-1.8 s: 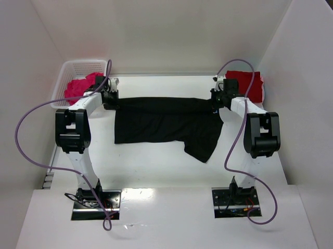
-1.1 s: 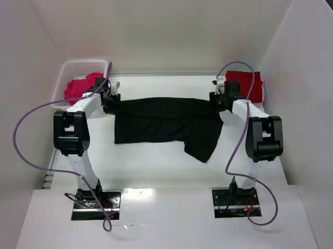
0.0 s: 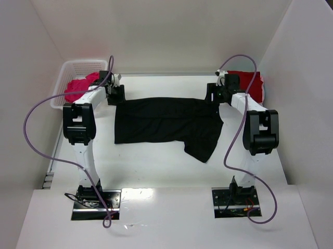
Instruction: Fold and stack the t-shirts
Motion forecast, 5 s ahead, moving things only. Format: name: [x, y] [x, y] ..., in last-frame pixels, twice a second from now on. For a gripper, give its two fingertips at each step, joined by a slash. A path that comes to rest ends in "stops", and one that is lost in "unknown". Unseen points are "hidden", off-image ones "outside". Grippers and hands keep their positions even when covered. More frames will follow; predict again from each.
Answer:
black t-shirt: [172, 123] [172, 123] [172, 123] [172, 123] [172, 122] [171, 114] [170, 110] stops
robot's left gripper: [119, 105]/[126, 104] [121, 104]/[124, 104] [123, 102]/[123, 102] [120, 102]/[125, 101] [123, 101]/[123, 101] [124, 92]/[124, 92] [124, 89]/[124, 89] [110, 90]/[124, 89] [114, 96]/[128, 96] [135, 100]/[146, 101] [143, 97]/[149, 97]
robot's right gripper: [206, 100]/[216, 99] [206, 99]/[213, 99] [208, 103]/[220, 103] [211, 106]/[218, 106] [215, 107]/[216, 107] [211, 97]/[212, 97] [204, 93]/[215, 94] [204, 79]/[219, 80] [198, 95]/[210, 95] [195, 94]/[206, 94] [198, 93]/[202, 93]

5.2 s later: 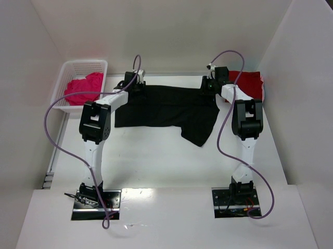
robot's left gripper: [143, 97]/[147, 97] [143, 99]/[146, 99] [143, 98]/[146, 99] [144, 99]/[147, 99] [143, 98]/[146, 99] [143, 98]/[146, 99] [143, 98]/[146, 99] [143, 98]/[146, 98] [140, 97]/[149, 98] [138, 97]/[149, 97] [129, 96]/[143, 96]
robot's right gripper: [198, 93]/[201, 93] [197, 99]/[199, 99] [196, 101]/[200, 101] [195, 93]/[206, 93] [190, 100]/[197, 99] [186, 111]/[191, 110] [187, 103]/[197, 101] [189, 106]/[192, 106] [181, 111]/[184, 111] [181, 116]/[186, 115] [184, 108]/[193, 107]

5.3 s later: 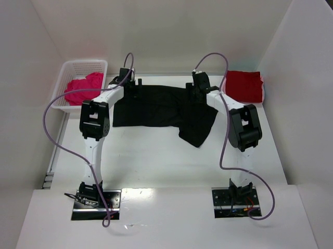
robot's left gripper: [126, 96]/[140, 96] [122, 97]/[136, 94] [123, 95]/[137, 93] [124, 92]/[138, 91] [123, 86]/[137, 85] [116, 85]/[132, 85] [110, 116]/[127, 114] [113, 121]/[128, 117] [112, 124]/[126, 119] [113, 122]/[126, 117] [114, 121]/[127, 116]
robot's right gripper: [188, 100]/[197, 100] [196, 97]/[203, 98] [197, 95]/[206, 96] [197, 91]/[206, 92] [197, 89]/[208, 90] [206, 72]/[223, 76] [207, 114]/[222, 121] [208, 120]/[222, 128] [205, 126]/[217, 132] [205, 129]/[212, 133] [206, 131]/[208, 132]

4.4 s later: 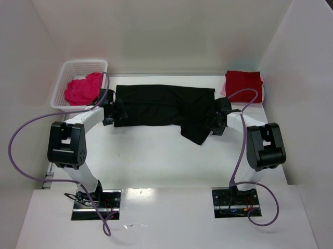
robot's left gripper: [113, 123]/[126, 117] [114, 121]/[127, 116] [114, 122]/[126, 118] [112, 125]/[124, 121] [114, 125]/[121, 123] [117, 125]/[117, 125] [115, 124]/[115, 124] [114, 126]/[114, 126] [115, 129]/[115, 129] stops
robot's right gripper: [205, 130]/[213, 133] [206, 131]/[208, 132] [207, 132]/[207, 132] [207, 132]/[207, 132] [208, 132]/[208, 132] [208, 132]/[208, 132] [211, 127]/[211, 127] [205, 131]/[218, 138] [204, 128]/[215, 134] [208, 129]/[210, 130] [210, 129]/[210, 129]

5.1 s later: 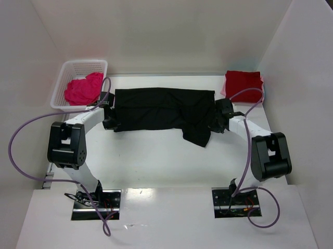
black t-shirt: [168, 112] [169, 116] [167, 114] [166, 111] [166, 109] [165, 106] stops
robot's left gripper: [115, 129]/[115, 129] [113, 125]/[113, 125] [116, 115]/[116, 115] [115, 104]/[115, 104] [117, 104]/[117, 104] [117, 97]/[117, 97] [118, 97]/[118, 97] [114, 94]/[121, 93] [128, 90]/[140, 88] [162, 103]/[173, 105] [163, 107]/[174, 108]
robot's right gripper: [211, 129]/[211, 129] [213, 131]/[213, 131] [211, 121]/[211, 121] [216, 111]/[216, 111] [212, 110]/[212, 110] [211, 102]/[211, 102] [209, 106]/[209, 106] [209, 102]/[210, 103] [204, 95]/[213, 101] [203, 113]/[212, 119] [203, 111]/[210, 115]

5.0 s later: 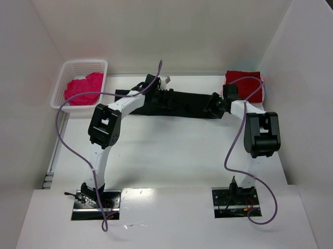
robot's left gripper: [163, 107]/[174, 108] [149, 108]/[163, 109] [132, 111]/[147, 112] [122, 108]/[137, 108] [119, 107]/[134, 106] stops
robot's right gripper: [203, 111]/[210, 115] [202, 112]/[207, 115] [204, 111]/[204, 111] [203, 97]/[203, 97] [202, 98]/[202, 98] [202, 109]/[210, 116] [203, 99]/[211, 105] [202, 105]/[208, 108] [203, 109]/[203, 110] [203, 91]/[203, 91] [197, 88]/[203, 93]

